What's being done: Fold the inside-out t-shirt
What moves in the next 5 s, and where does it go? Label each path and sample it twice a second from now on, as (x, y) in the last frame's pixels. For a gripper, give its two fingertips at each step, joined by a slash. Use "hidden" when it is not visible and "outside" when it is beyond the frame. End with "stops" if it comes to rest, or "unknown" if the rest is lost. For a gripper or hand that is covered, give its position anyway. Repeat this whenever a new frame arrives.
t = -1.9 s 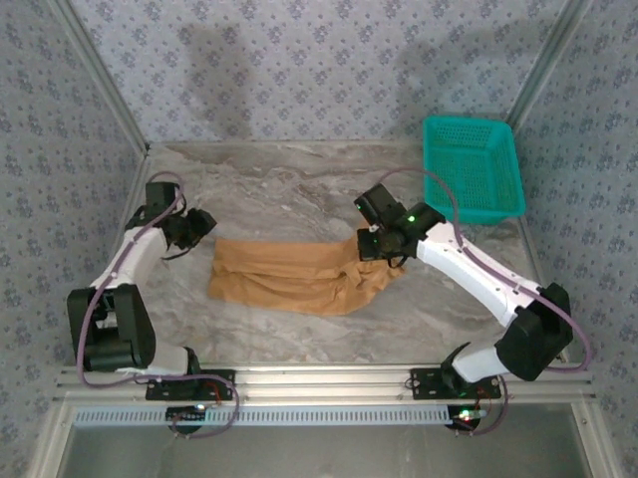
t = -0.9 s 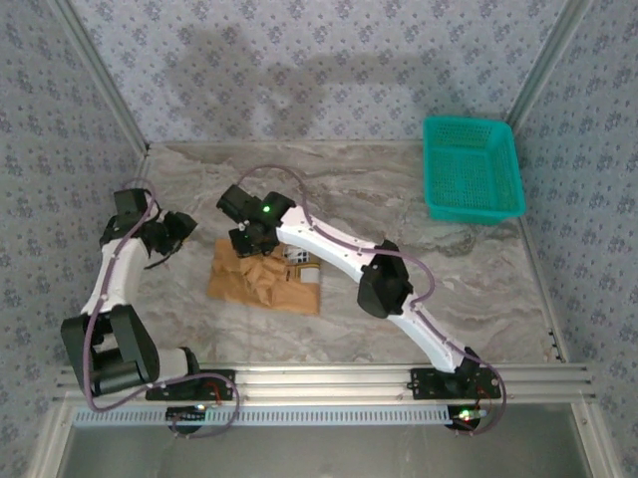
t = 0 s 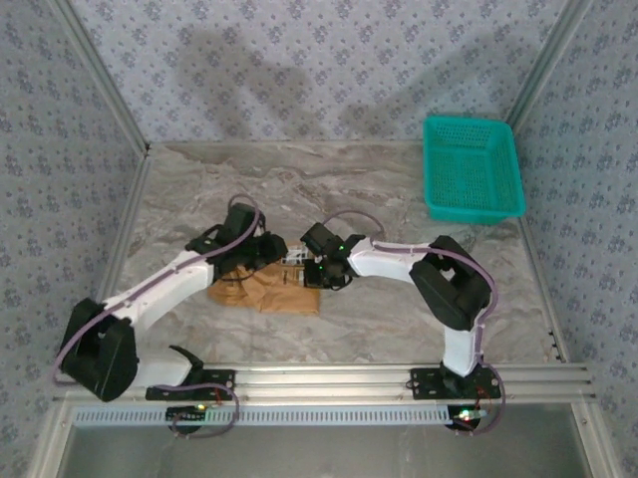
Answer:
orange-brown t-shirt: (263, 276) (262, 274) (265, 274) (267, 275) (265, 274) (265, 270) (272, 270) (275, 275) (279, 282) (285, 286) (286, 287)
robot's left gripper: (278, 253)/(283, 249) (254, 271)/(258, 267) (229, 267)/(235, 262) (295, 285)/(303, 282) (290, 280)/(298, 277) (249, 282)/(255, 278) (205, 265)/(211, 260) (252, 272)/(258, 268) (248, 232)/(259, 228) (203, 216)/(235, 205) (211, 246)/(231, 236)
robot's right gripper: (313, 284)/(313, 284) (311, 280)/(312, 280) (316, 279)/(317, 279) (341, 277)/(342, 277) (313, 252)/(314, 252) (313, 263)/(314, 263) (318, 275)/(319, 276) (316, 271)/(317, 271) (320, 311)/(324, 311) (298, 232)/(321, 231) (296, 245)/(314, 243)

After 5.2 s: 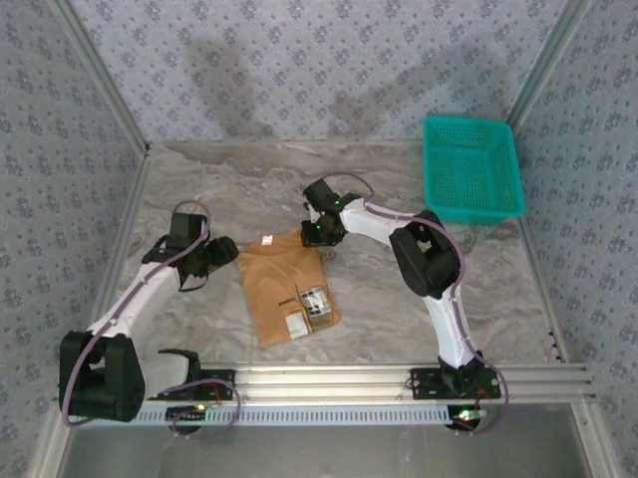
orange-brown t-shirt: (286, 287) (288, 287) (290, 286) (293, 284) (294, 272) (293, 253) (297, 256) (298, 256) (300, 256) (303, 256) (304, 241)
robot's left gripper: (216, 261)/(232, 251) (240, 269)/(254, 260) (245, 271)/(252, 267) (272, 252)/(272, 252) (267, 223)/(267, 223) (264, 215)/(264, 215) (267, 223)/(275, 219) (260, 223)/(285, 214) (284, 220)/(299, 213) (292, 224)/(293, 223) (286, 168)/(287, 167)
robot's right gripper: (306, 245)/(313, 244) (310, 244)/(313, 244) (310, 245)/(313, 245) (310, 245)/(313, 245) (313, 224)/(315, 224) (317, 208)/(319, 208) (325, 223)/(329, 223) (323, 222)/(344, 225) (327, 222)/(339, 225) (331, 222)/(332, 223) (326, 163)/(327, 163)

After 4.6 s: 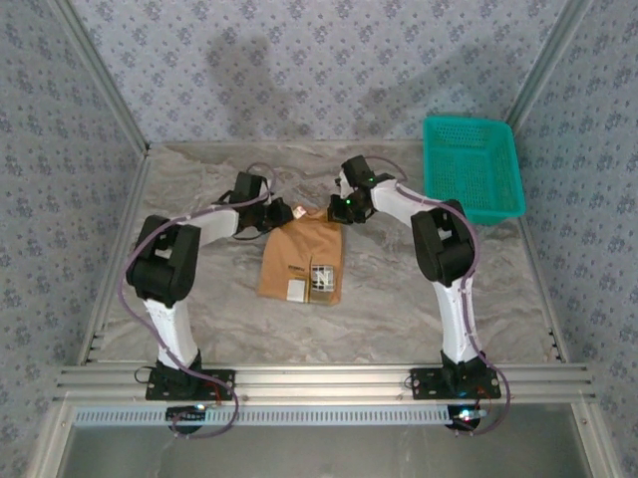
orange-brown t-shirt: (303, 256) (305, 238) (308, 226) (319, 242) (329, 255) (336, 267) (332, 282) (329, 288) (330, 253) (331, 219) (330, 199)
robot's left gripper: (291, 218)/(293, 217) (282, 152)/(283, 152) (294, 234)/(296, 234) (327, 211)/(332, 212) (349, 237)/(363, 242) (349, 256)/(352, 257) (311, 273)/(323, 271) (312, 253)/(328, 252) (325, 259)/(327, 259) (330, 239)/(330, 239) (309, 138)/(309, 138)
robot's right gripper: (330, 220)/(332, 220) (327, 146)/(329, 146) (323, 228)/(325, 228) (348, 255)/(349, 255) (362, 273)/(364, 274) (375, 269)/(376, 270) (364, 267)/(365, 267) (362, 266)/(363, 267) (362, 265)/(364, 266) (360, 246)/(361, 246) (348, 139)/(349, 140)

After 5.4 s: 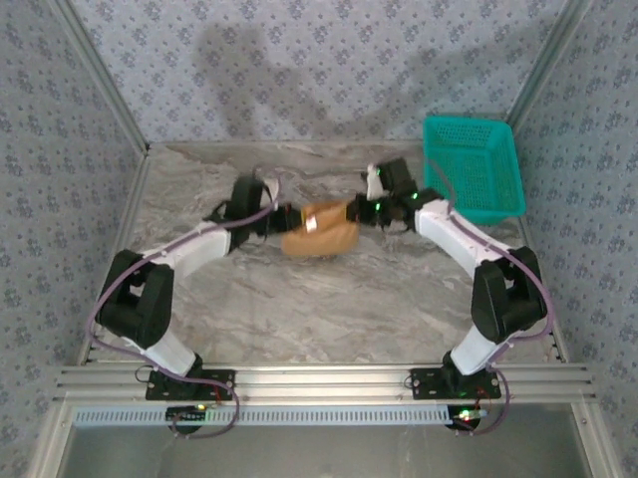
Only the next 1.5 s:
orange-brown t-shirt: (321, 229) (319, 246) stops
robot's left gripper: (303, 217)/(303, 217) (298, 228)/(298, 228) (263, 217)/(295, 217) (204, 234)/(239, 242)
robot's right gripper: (346, 214)/(348, 215) (343, 227)/(344, 227) (344, 212)/(376, 215) (415, 238)/(452, 237)

